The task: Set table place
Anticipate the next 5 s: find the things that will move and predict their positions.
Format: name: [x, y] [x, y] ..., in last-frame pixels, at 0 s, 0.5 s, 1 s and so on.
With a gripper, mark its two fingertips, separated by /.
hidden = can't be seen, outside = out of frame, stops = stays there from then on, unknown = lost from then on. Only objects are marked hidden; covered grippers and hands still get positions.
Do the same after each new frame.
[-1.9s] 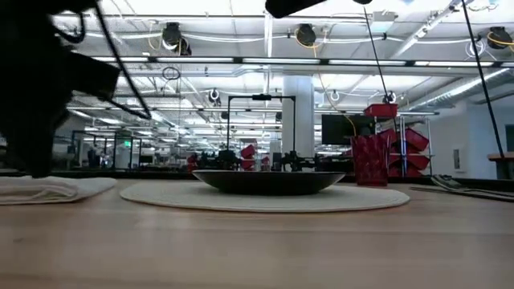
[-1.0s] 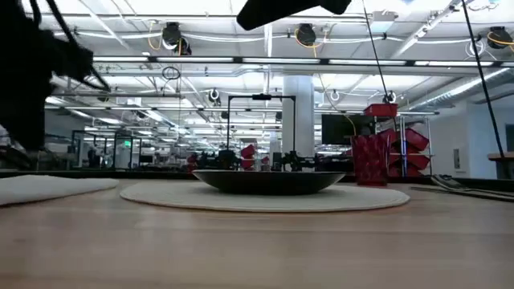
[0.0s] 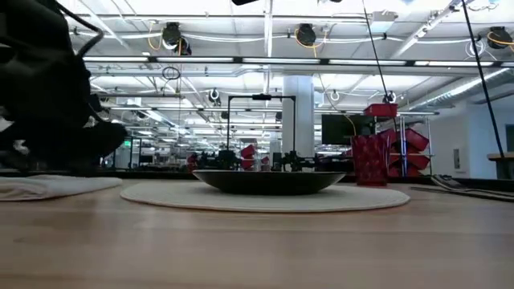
left gripper: [74, 175]/[90, 173] [95, 169]/[105, 167] [78, 176]/[86, 172] [35, 191]/[43, 186] [42, 180]/[55, 180] [56, 178]/[77, 178] [63, 178]/[86, 178] [89, 145]/[103, 143] [78, 161]/[87, 159] [73, 187]/[81, 188] [85, 170]/[93, 169]

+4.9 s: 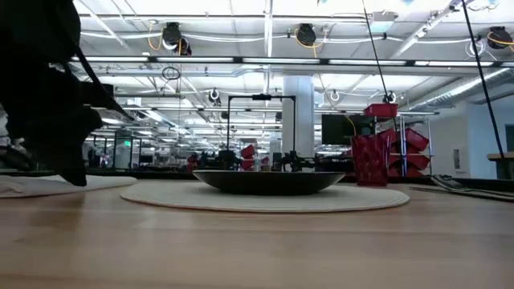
metal fork: hidden hidden hidden [284, 58] [261, 69] [242, 78] [239, 77] [237, 75] [146, 96] [75, 123] [51, 150]
left gripper: [78, 185]/[85, 186] [115, 108]/[123, 102] [114, 54]/[118, 64] [124, 12]/[122, 35] [172, 15]/[161, 44] [211, 20]/[193, 52] [215, 34]/[204, 54] [218, 49]/[215, 56] [154, 79]/[159, 79] [111, 111]/[119, 110] [97, 142]/[104, 142]
right gripper: outside outside outside [246, 34]/[258, 48] [237, 53]/[247, 63] [228, 68]/[237, 75] [223, 65]/[232, 72] [218, 62]/[227, 68] outside [244, 0]/[251, 5] outside

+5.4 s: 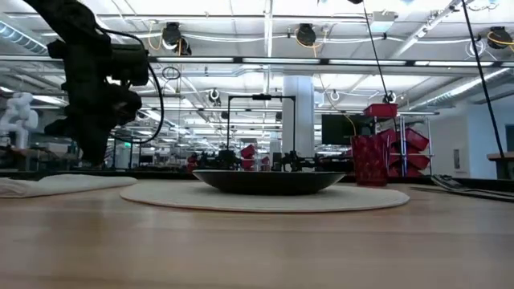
left gripper: [93, 165]/[99, 165] [85, 177]/[91, 176] [79, 178]/[91, 177] [76, 178]/[88, 175] [76, 171]/[87, 168] [74, 170]/[84, 168] [71, 170]/[80, 169] [69, 171]/[76, 171] [76, 136]/[84, 134] [87, 93]/[95, 88] [102, 76]/[110, 68]
right gripper: outside outside outside outside outside outside outside [276, 7]/[281, 14] [347, 70]/[356, 70] [435, 148]/[451, 141] [454, 180]/[470, 177]

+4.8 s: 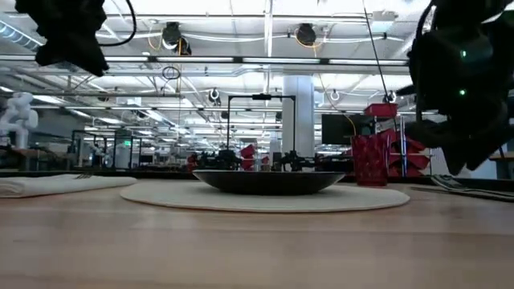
metal table knife: [466, 194] [466, 194] [463, 194] [456, 194] [456, 194] [455, 194] [452, 194] stops
left gripper: [100, 77]/[108, 68] [105, 75]/[113, 67] [105, 75]/[113, 67] [105, 75]/[113, 67] [105, 75]/[113, 67] [105, 75]/[113, 67] [105, 75]/[113, 67] [105, 75]/[113, 67] [105, 75]/[113, 67] [108, 73]/[116, 65] [109, 73]/[116, 64]
right gripper: [454, 175]/[471, 170] [455, 188]/[469, 187] [438, 191]/[446, 189] [425, 191]/[430, 191] [428, 183]/[434, 183] [432, 180]/[439, 179] [440, 192]/[451, 191] [448, 193]/[458, 192] [462, 190]/[470, 190] [448, 194]/[454, 193] [436, 193]/[442, 192]

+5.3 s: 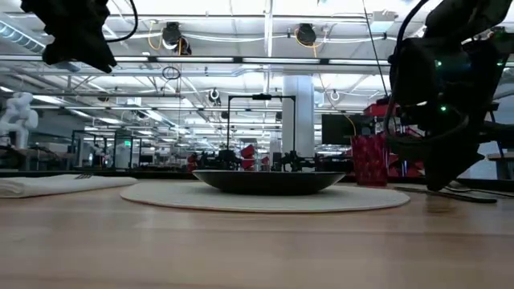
right gripper: [430, 191]/[436, 191] [450, 179]/[458, 179] [464, 189]/[479, 188] [473, 184]/[489, 183] [473, 188]/[491, 187] [468, 194]/[485, 193] [463, 194]/[473, 193] [461, 194]/[468, 193] [460, 194]/[468, 193] [447, 177]/[457, 176] [414, 135]/[430, 132]

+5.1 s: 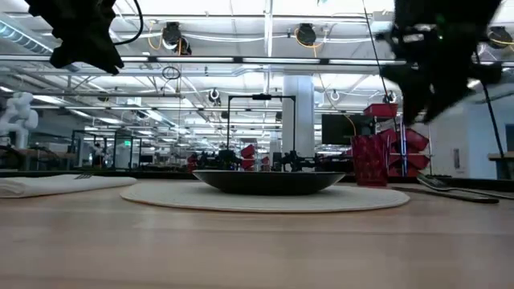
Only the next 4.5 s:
left gripper: [116, 75]/[124, 66] [117, 73]/[124, 63] [92, 35]/[100, 28] outside outside outside outside [122, 19]/[127, 28] [124, 40]/[125, 44] [126, 51]/[127, 55]
right gripper: [407, 127]/[425, 123] [350, 87]/[363, 88] [358, 55]/[373, 59] [398, 25]/[412, 31] [416, 30]/[424, 35] [417, 16]/[421, 21] [415, 18]/[416, 22] [413, 41]/[413, 46] stops

